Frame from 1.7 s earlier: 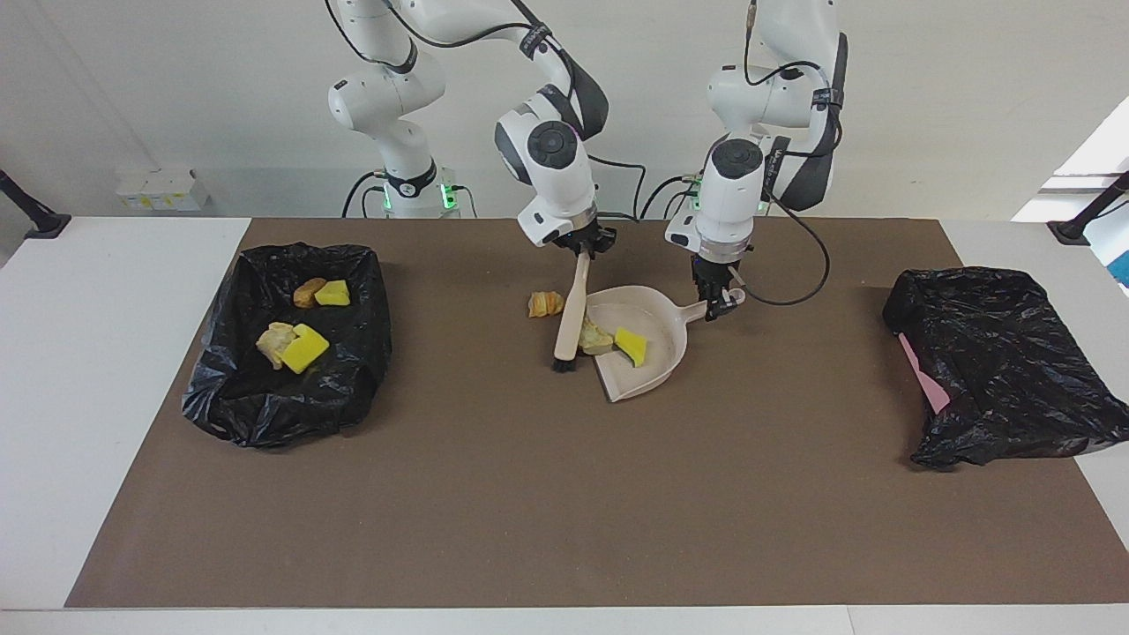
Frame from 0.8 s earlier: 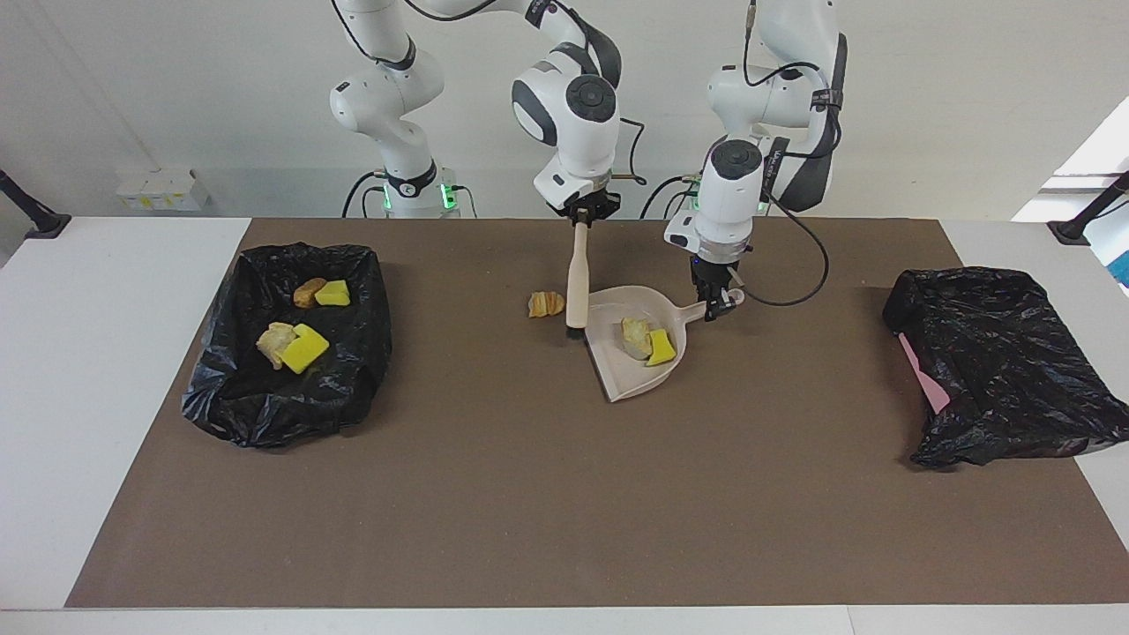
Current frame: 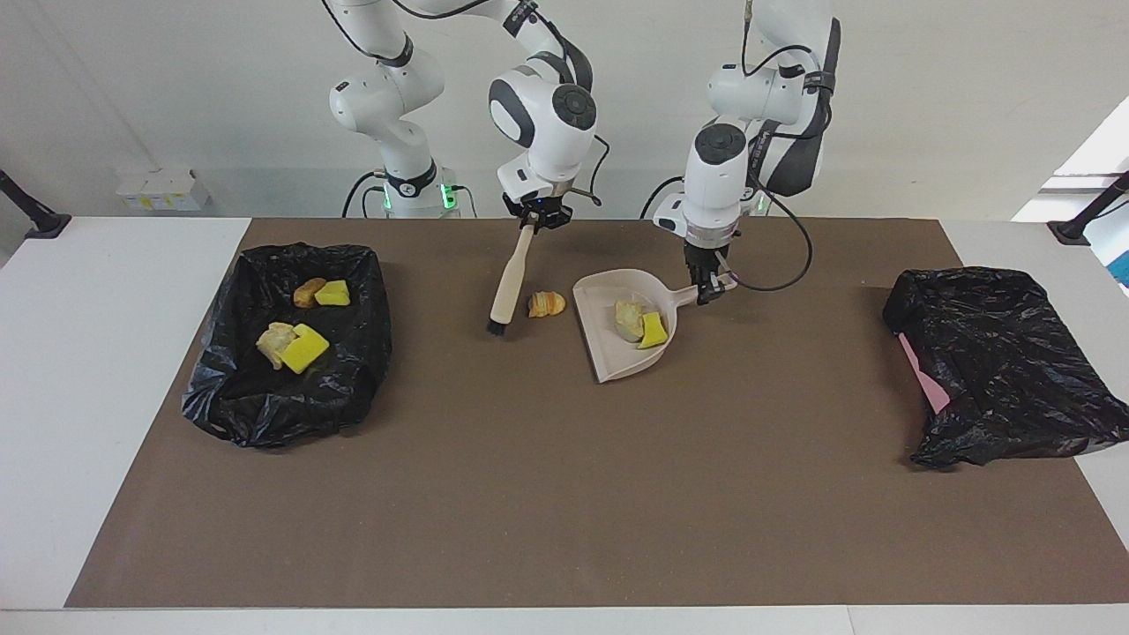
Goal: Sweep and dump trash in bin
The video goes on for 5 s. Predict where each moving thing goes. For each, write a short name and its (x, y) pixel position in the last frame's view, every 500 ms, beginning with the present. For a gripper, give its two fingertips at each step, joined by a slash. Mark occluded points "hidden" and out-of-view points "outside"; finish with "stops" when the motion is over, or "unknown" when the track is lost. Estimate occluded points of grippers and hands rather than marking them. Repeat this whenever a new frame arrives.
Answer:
beige hand brush: (512, 279) (546, 276) (571, 274) (593, 275) (591, 271) (577, 262) (584, 249) (591, 242) stops
pale pink dustpan: (628, 319) (622, 307) (621, 303) (632, 326) (646, 342) (671, 351) (720, 356) (826, 345) (949, 328) (1008, 324) (1048, 332)
small golden croissant: (545, 303) (560, 303) (575, 307) (601, 320) (620, 330) (640, 335) (689, 339) (794, 328) (915, 310) (970, 311) (986, 335)
pale bread chunk: (628, 319) (619, 306) (616, 303) (630, 327) (646, 343) (670, 353) (720, 360) (827, 348) (952, 329) (1012, 324) (1037, 329)
yellow sponge piece: (653, 330) (643, 318) (639, 314) (654, 337) (670, 353) (694, 364) (744, 374) (855, 362) (983, 342) (1049, 336) (1087, 341)
robot's left gripper: (681, 278)/(685, 289) (682, 273)/(686, 285) (688, 285)/(693, 297) (702, 306)/(708, 318) (715, 316)/(721, 329) (760, 336)/(767, 351) (850, 335)/(859, 350) (951, 320)/(961, 336) (1040, 289)/(1053, 303) (1127, 284)/outside outside
robot's right gripper: (522, 224)/(533, 228) (553, 225)/(564, 227) (584, 222)/(597, 223) (599, 219)/(612, 218) (576, 216)/(589, 216) (563, 208)/(576, 207) (583, 195)/(594, 195) (581, 200)/(592, 200) (581, 202)/(592, 202) (582, 204)/(594, 204) (577, 205)/(611, 206)

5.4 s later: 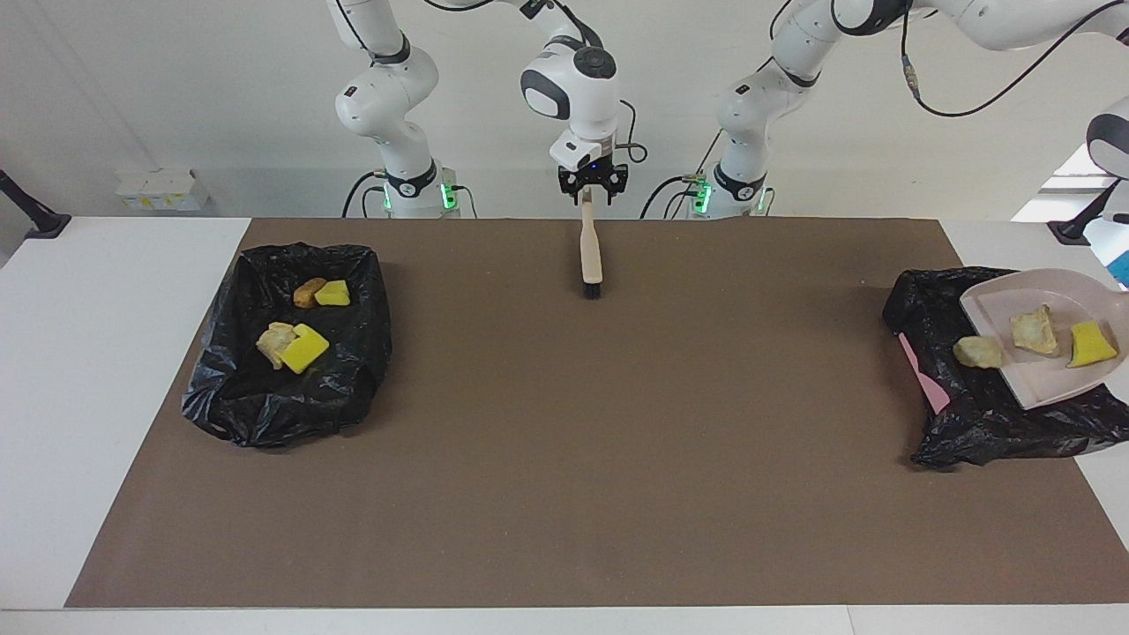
pale pink dustpan: (1051, 335) (1078, 320) (1082, 307) (1022, 305) (955, 314) (882, 325) (733, 354) (656, 374) (604, 392) (591, 397) (591, 397)
small golden croissant: (979, 353) (977, 371) (976, 385) stops
pale bread chunk: (1034, 332) (1023, 348) (1014, 360) stops
yellow sponge piece: (1090, 344) (1074, 368) (1062, 386) stops
robot's left gripper: outside outside outside (1091, 224)/(1111, 238) (969, 241)/(988, 252) (835, 257)/(853, 265) (730, 277)/(748, 283) (638, 307)/(656, 310) (587, 329)/(604, 330) (608, 340)/(658, 339) (729, 378)/(781, 377)
robot's right gripper: (532, 209)/(578, 212) (425, 216)/(479, 220) (345, 201)/(402, 213) (311, 208)/(369, 222) (306, 210)/(365, 223) (297, 212)/(357, 223) stops

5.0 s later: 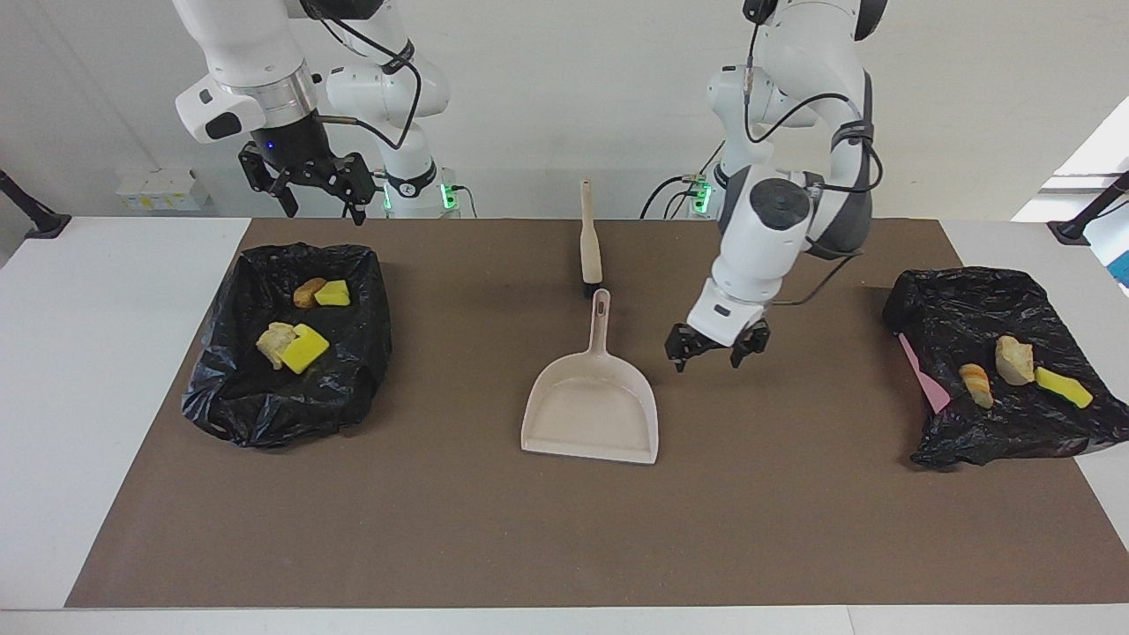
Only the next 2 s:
robot's left gripper: (727, 378)/(779, 376) (812, 363)/(870, 366) (860, 296)/(919, 296) (868, 237)/(928, 236) (868, 222)/(928, 222)

